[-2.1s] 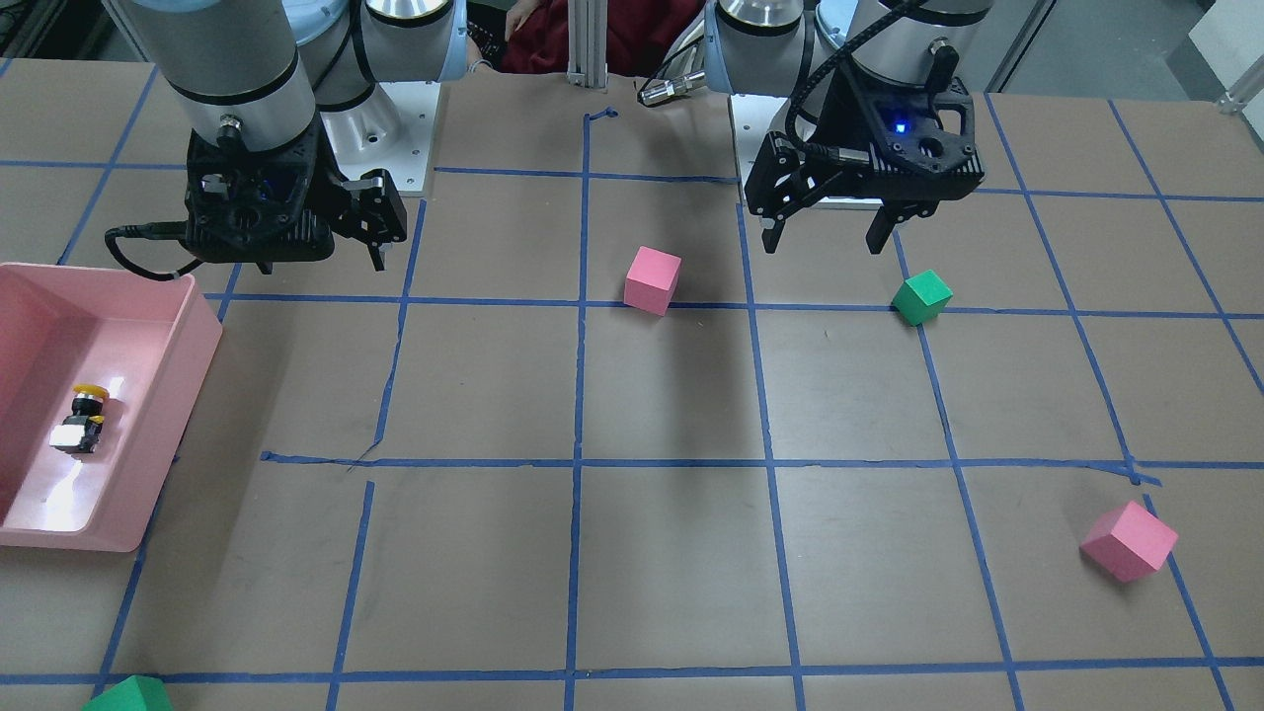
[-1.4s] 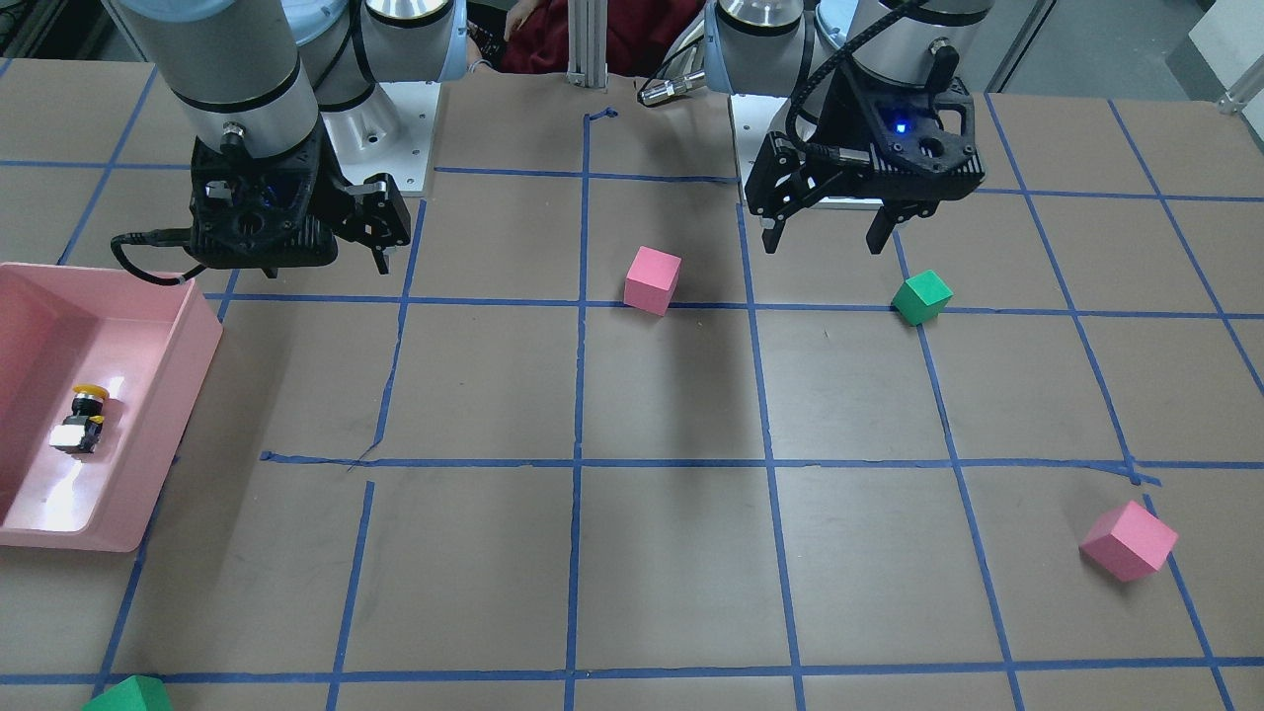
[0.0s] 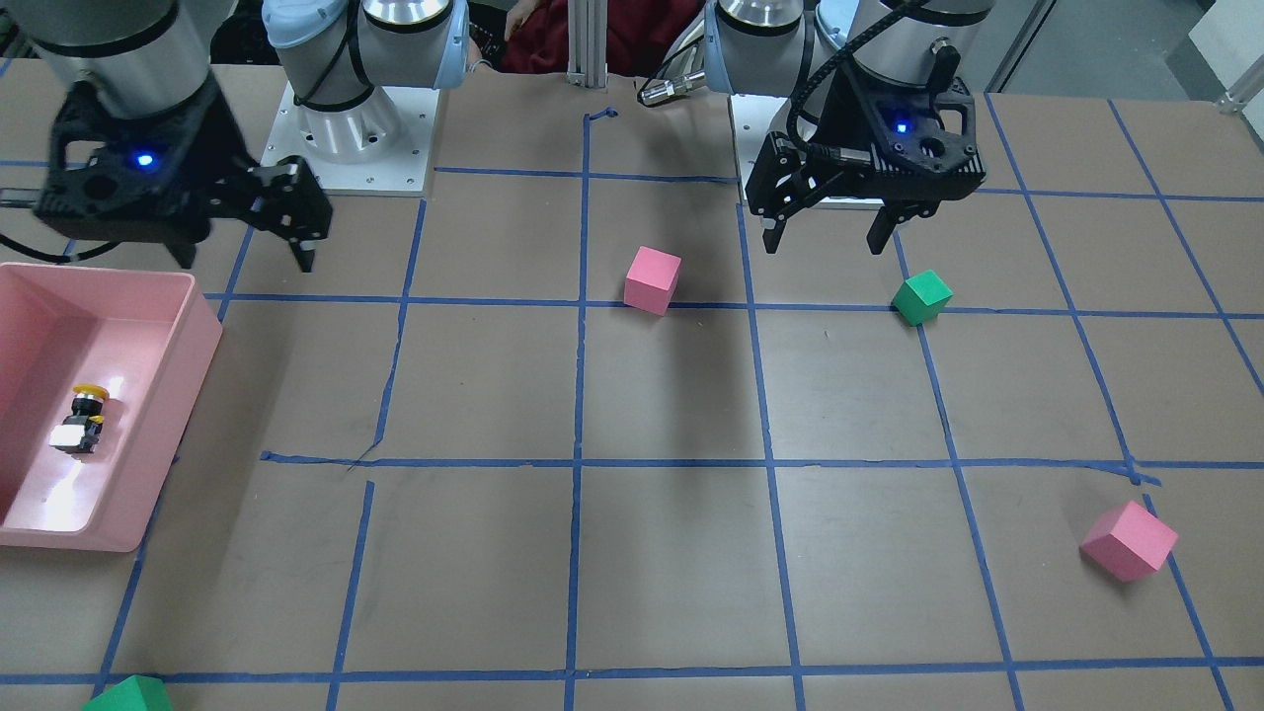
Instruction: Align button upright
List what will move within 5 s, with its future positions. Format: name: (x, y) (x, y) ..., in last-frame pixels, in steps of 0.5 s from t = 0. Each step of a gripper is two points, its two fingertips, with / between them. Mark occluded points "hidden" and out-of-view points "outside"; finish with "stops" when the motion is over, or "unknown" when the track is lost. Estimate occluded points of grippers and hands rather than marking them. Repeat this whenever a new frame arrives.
yellow-capped push button: (81, 419) (81, 419) (81, 419) (81, 419) (81, 419) (81, 419) (81, 419) (81, 419) (73, 417) (43, 411) (13, 404)
robot's right gripper: (311, 261)/(201, 258) (165, 291)/(57, 283) (67, 340)/outside (37, 376)/outside (71, 402)/outside (98, 416)/(21, 408) (115, 420)/(41, 413) (125, 423)/(54, 416) (111, 420)/(80, 417) (86, 413)/(53, 408) (26, 392)/outside

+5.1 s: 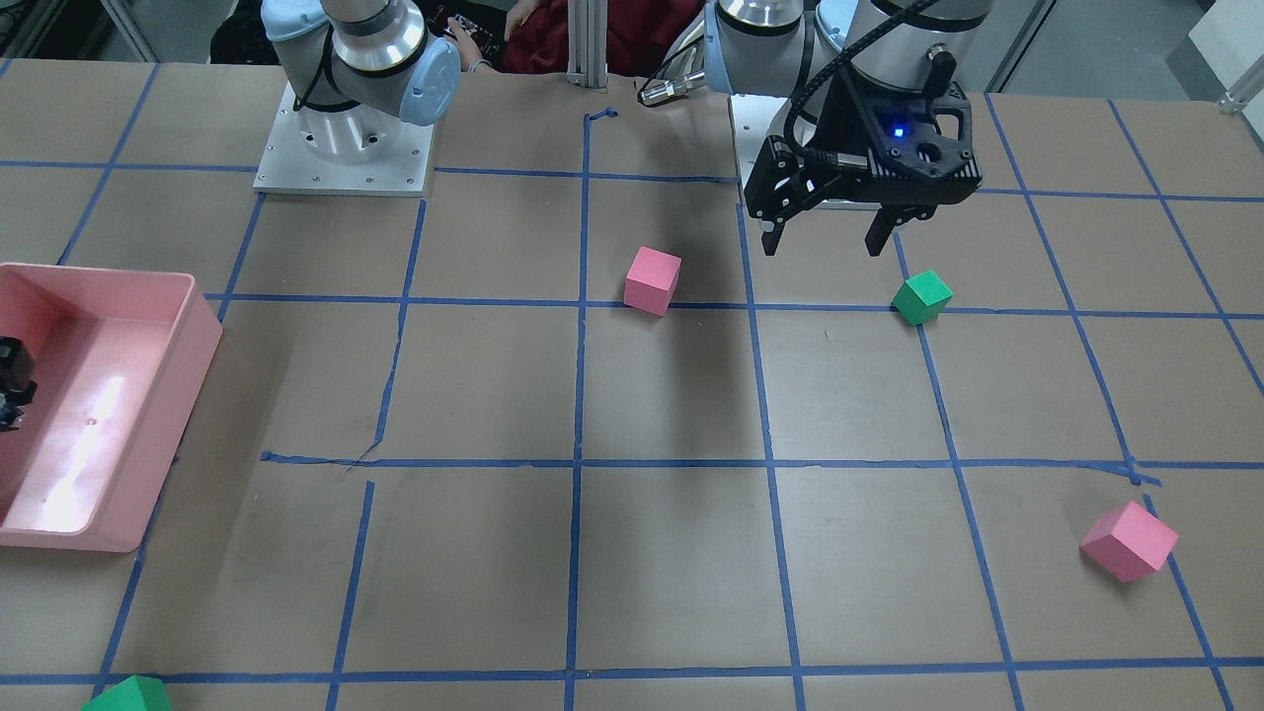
yellow-capped push button: (6, 403) (185, 458) (363, 514) hidden hidden hidden hidden hidden (594, 533) stops
robot's left gripper: (865, 244)/(772, 252) (866, 244)/(772, 251) (872, 245)/(776, 253) (865, 266)/(772, 275) (871, 283)/(779, 296) (870, 328)/(781, 341) (856, 337)/(769, 347) (820, 351)/(737, 356) (789, 382)/(706, 384) (758, 432)/(676, 433) (702, 481)/(620, 487)
robot's right gripper: (27, 393)/outside (214, 446)/(172, 442) (396, 510)/(358, 507) (522, 540)/(486, 536) (576, 536)/(542, 533) (602, 533)/(569, 530) (610, 531)/(575, 528) (626, 523)/(550, 516) (509, 493)/(424, 492) (372, 384)/(277, 379) (349, 297)/(248, 291)

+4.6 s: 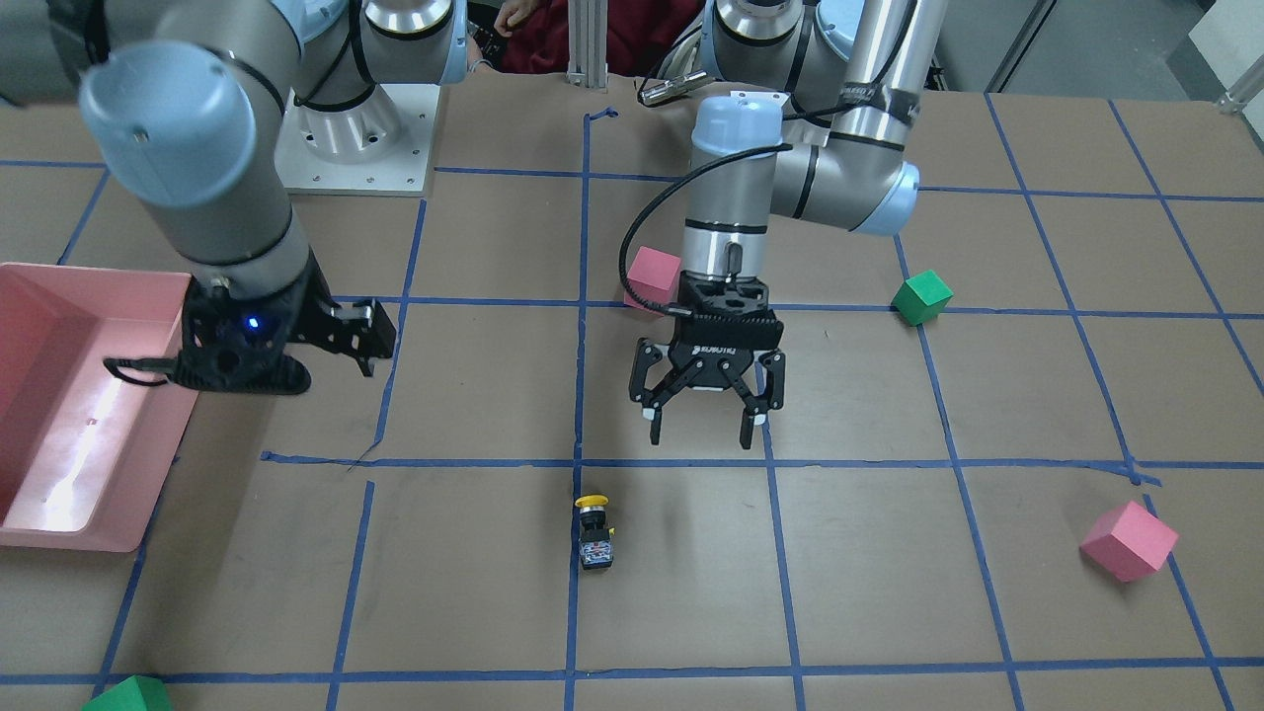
yellow-capped push button: (594, 533) (594, 533) (594, 533) (594, 533) (594, 533) (594, 533) (594, 533) (592, 535) (584, 531) (576, 501) (567, 471)
robot's left gripper: (754, 438)/(672, 440) (697, 486)/(616, 492) (669, 517)/(590, 524) (652, 526)/(576, 532) (644, 516)/(571, 521) (640, 512)/(573, 516) (635, 514)/(576, 517) (620, 519)/(588, 521) (613, 530)/(579, 532) (612, 493)/(577, 499) (581, 457)/(554, 474)
robot's right gripper: (367, 370)/(272, 364) (347, 293)/(246, 286) (337, 282)/(235, 277) (338, 274)/(233, 281) (335, 273)/(230, 278) (334, 272)/(229, 273) stops

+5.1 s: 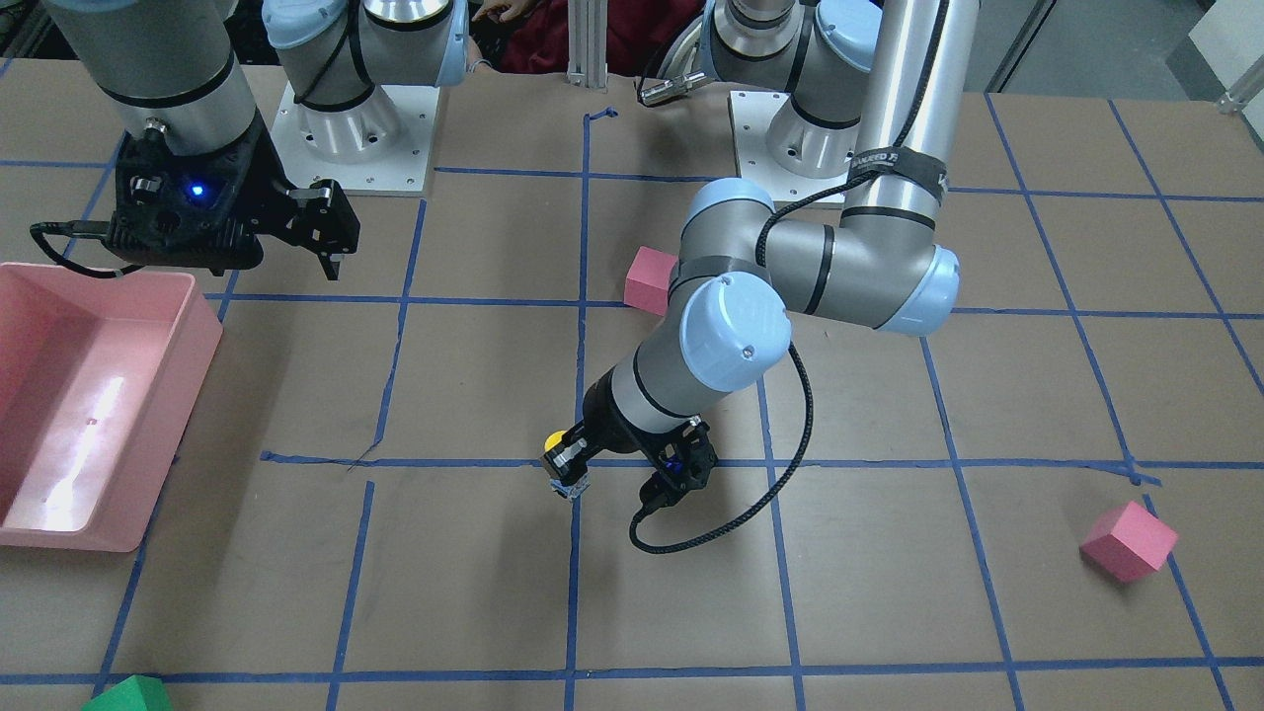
robot's left gripper: (579, 454)/(555, 474) (584, 434)/(566, 459) (579, 435)/(563, 461) (588, 431)/(564, 473) (628, 413)/(587, 473) (674, 317)/(618, 372) (758, 282)/(667, 284) (832, 270)/(732, 253) (849, 254)/(747, 239) stops

